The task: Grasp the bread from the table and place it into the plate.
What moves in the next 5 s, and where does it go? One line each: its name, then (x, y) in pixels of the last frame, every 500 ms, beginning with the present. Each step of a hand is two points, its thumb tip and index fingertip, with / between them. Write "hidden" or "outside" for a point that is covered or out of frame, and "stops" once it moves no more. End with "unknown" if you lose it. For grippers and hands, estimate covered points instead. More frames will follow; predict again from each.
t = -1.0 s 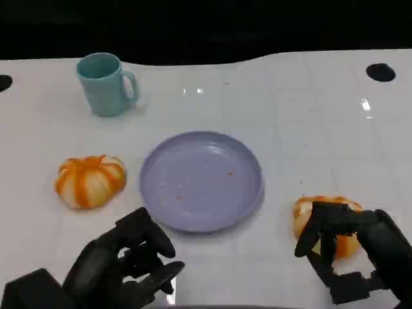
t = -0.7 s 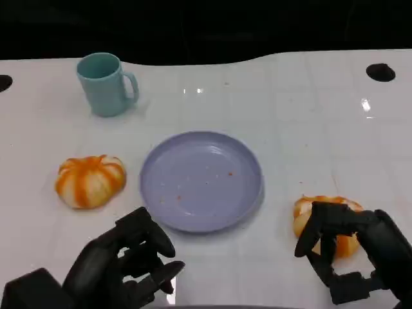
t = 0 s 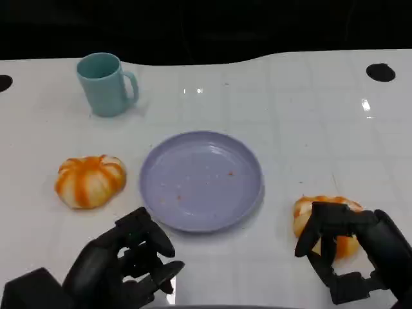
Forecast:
round orange-striped bread: (329, 227) (329, 227) (329, 227) (329, 227) (329, 227) (326, 226) (322, 223) (319, 207) (307, 183) (269, 171) (231, 159)
left robot hand: (183, 264)/(173, 256) (183, 264)/(173, 256) (188, 265)/(177, 257) (190, 266)/(180, 258) (193, 266)/(182, 258) (194, 265)/(184, 257) (195, 265)/(185, 256) (196, 265)/(185, 257) (198, 265)/(187, 256) stops
right robot hand: (308, 252)/(297, 255) (304, 244)/(280, 212) (355, 260)/(313, 193) (348, 258)/(310, 197) (341, 255)/(306, 201) (332, 248)/(299, 202) (325, 236)/(294, 200) (317, 225)/(301, 194) (311, 210)/(296, 180) (276, 198)/(260, 166) (241, 186)/(225, 151)

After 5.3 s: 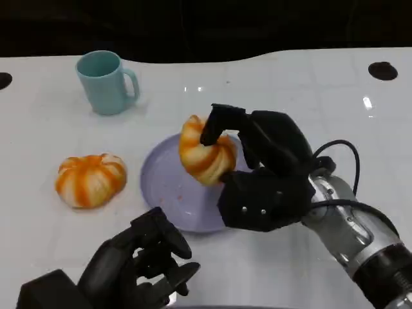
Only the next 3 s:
round orange-striped bread: (208, 151) (173, 194) stops
left robot hand: (199, 265)/(189, 257) (203, 268)/(193, 260) (203, 267)/(192, 259) (202, 266)/(192, 258) (201, 265)/(191, 257) (194, 265)/(183, 257) (182, 265)/(171, 257)
right robot hand: (220, 178)/(203, 143) (212, 180)/(191, 138) (223, 183)/(203, 133) (259, 210)/(240, 185) (297, 244)/(280, 244) (312, 256)/(299, 257) (308, 249)/(295, 250)

